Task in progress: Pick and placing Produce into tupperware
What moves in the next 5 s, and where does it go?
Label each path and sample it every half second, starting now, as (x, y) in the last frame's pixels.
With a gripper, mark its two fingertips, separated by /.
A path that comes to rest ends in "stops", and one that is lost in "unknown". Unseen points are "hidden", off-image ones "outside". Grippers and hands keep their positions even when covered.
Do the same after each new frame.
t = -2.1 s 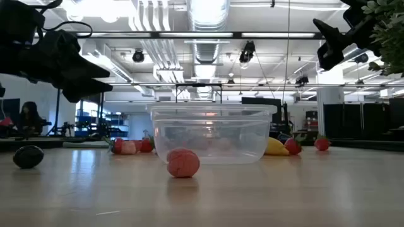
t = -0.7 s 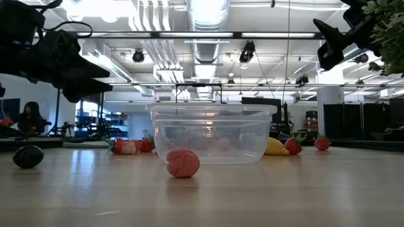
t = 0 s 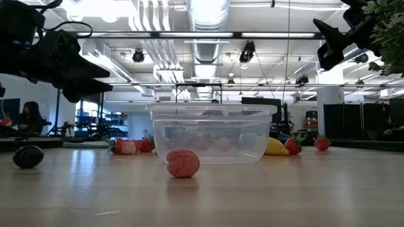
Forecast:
red strawberry: (322, 143) (322, 143) (322, 143) (322, 143) (322, 143) (322, 143) (322, 143) (322, 143) (322, 143) (322, 143) (314, 134)
robot's left gripper: (111, 97)/(109, 87) (111, 97)/(109, 87) (111, 97)/(109, 87) (111, 97)/(109, 87) (116, 79)/(114, 64) (112, 30)/(104, 4) (116, 64)/(118, 44) (105, 67)/(106, 43) (115, 47)/(113, 16) (120, 60)/(121, 31) (121, 68)/(123, 39)
robot's right gripper: outside/(313, 20) outside/(313, 20) (311, 13)/(300, 34) (305, 25)/(300, 45) (305, 32)/(303, 51) (305, 31)/(302, 50) (293, 56)/(303, 69) (316, 79)/(332, 84) (327, 112)/(346, 111) (313, 135)/(331, 134) (311, 148)/(329, 145)

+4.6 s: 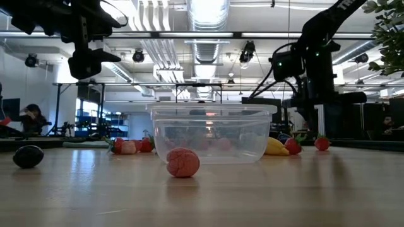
red strawberry: (322, 143) (312, 132) (301, 122) (282, 107) (234, 94) (215, 145) stops
robot's left gripper: (121, 62)/(122, 33) (121, 69)/(123, 40) (122, 75)/(125, 48) (122, 71)/(125, 44) (123, 73)/(124, 46) (119, 74)/(121, 45) (97, 52)/(84, 17) (15, 107)/outside (32, 132)/outside (45, 143)/(12, 150) (46, 145)/(11, 152)
robot's right gripper: (315, 138)/(333, 137) (313, 149)/(329, 146) (314, 148)/(323, 146) (274, 100)/(282, 106) (222, 89)/(229, 98) (214, 71)/(225, 80) outside outside outside/(312, 9) outside/(309, 14) outside/(309, 14)

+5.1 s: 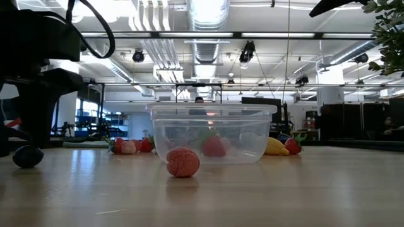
black oval fruit: (28, 156) (29, 156) (32, 156) (111, 101) (180, 117) (199, 145) (199, 145) (202, 146) stops
robot's left gripper: (46, 146)/(11, 153) (55, 153)/(22, 163) (44, 159)/(29, 163) (106, 101)/(97, 101) (188, 96)/(186, 90) (132, 64)/(122, 52) (81, 63)/(74, 46) (52, 68)/(48, 51) (30, 106)/(20, 99) (43, 108)/(31, 105) (40, 116)/(27, 115)
robot's right gripper: outside/(309, 14) outside/(309, 14) outside/(309, 14) outside/(311, 16) outside/(312, 17) (309, 19)/(319, 37) (298, 18)/(302, 46) outside/(261, 32) (208, 15)/(221, 59) (149, 95)/(188, 113) (149, 120)/(190, 129)

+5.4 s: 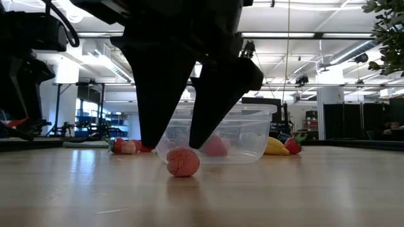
pink wrinkled round fruit: (183, 162) (183, 162) (183, 162) (183, 162) (184, 162) (178, 143) (156, 66) (196, 64) (187, 99) (177, 133) (173, 147)
robot's left gripper: (40, 117)/(27, 117) (36, 114)/(21, 112) (31, 103)/(15, 97) (31, 106)/(15, 101) (30, 105)/(15, 99) (30, 105)/(16, 99) (31, 104)/(16, 98) (37, 97)/(22, 87) (33, 101)/(19, 92) (57, 84)/(47, 74) (80, 66)/(75, 53)
robot's right gripper: (149, 144)/(191, 145) (145, 143)/(196, 150) (147, 147)/(198, 154) (142, 161)/(192, 165) (164, 173)/(202, 172) (173, 174)/(196, 174) (126, 31)/(143, 44) (190, 72)/(201, 75) (224, 84)/(241, 83) (240, 6)/(257, 18) (293, 77)/(300, 78)

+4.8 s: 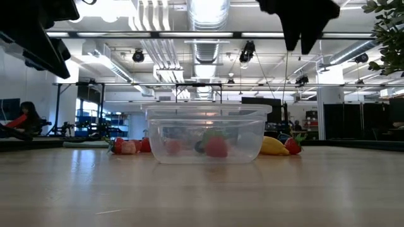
red strawberry: (293, 146) (293, 146) (293, 146) (293, 146) (294, 146) (294, 145) (272, 111) (223, 128) (198, 145) (195, 145) (191, 142)
robot's left gripper: (70, 75)/(62, 65) (96, 50)/(95, 35) (113, 66)/(118, 59) (118, 78)/(123, 73) (119, 83)/(124, 80) (119, 83)/(123, 80) (121, 81)/(125, 77) (122, 79)/(127, 74) (121, 81)/(124, 76) (119, 83)/(123, 78) (119, 83)/(122, 79)
robot's right gripper: (289, 51)/(303, 55) (300, 113)/(298, 111) (295, 135)/(292, 131) (291, 147)/(290, 144) (287, 150)/(287, 146) (291, 152)/(291, 149) (277, 132)/(279, 132) (213, 94)/(218, 102) (227, 96)/(243, 100) (249, 123)/(274, 127) (247, 143)/(274, 145)

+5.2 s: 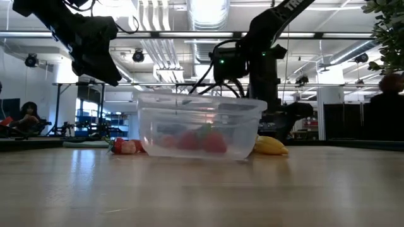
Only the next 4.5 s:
red strawberry: (214, 141) (217, 145) (218, 146) (218, 146) (221, 146) stops
pink wrinkled round fruit: (167, 141) (161, 145) (158, 146) (157, 147) hidden hidden hidden hidden hidden hidden
red strawberry: (188, 140) (182, 144) (179, 146) (181, 146) (163, 148) (157, 148) stops
small yellow banana bunch: (270, 146) (275, 146) (258, 122) (209, 111) (186, 140) stops
yellow lemon: (251, 141) hidden hidden (257, 141) (272, 141) (283, 141) (287, 141) (291, 141) stops
clear plastic container: (199, 126) (196, 131) stops
robot's right gripper: (249, 154)/(276, 154) (252, 150)/(271, 149) (257, 143)/(270, 143) (201, 75)/(214, 86) (215, 88)/(230, 96) (257, 112)/(252, 112) (251, 139)/(245, 134) (247, 154)/(241, 148) (237, 154)/(234, 148) (244, 154)/(241, 150)

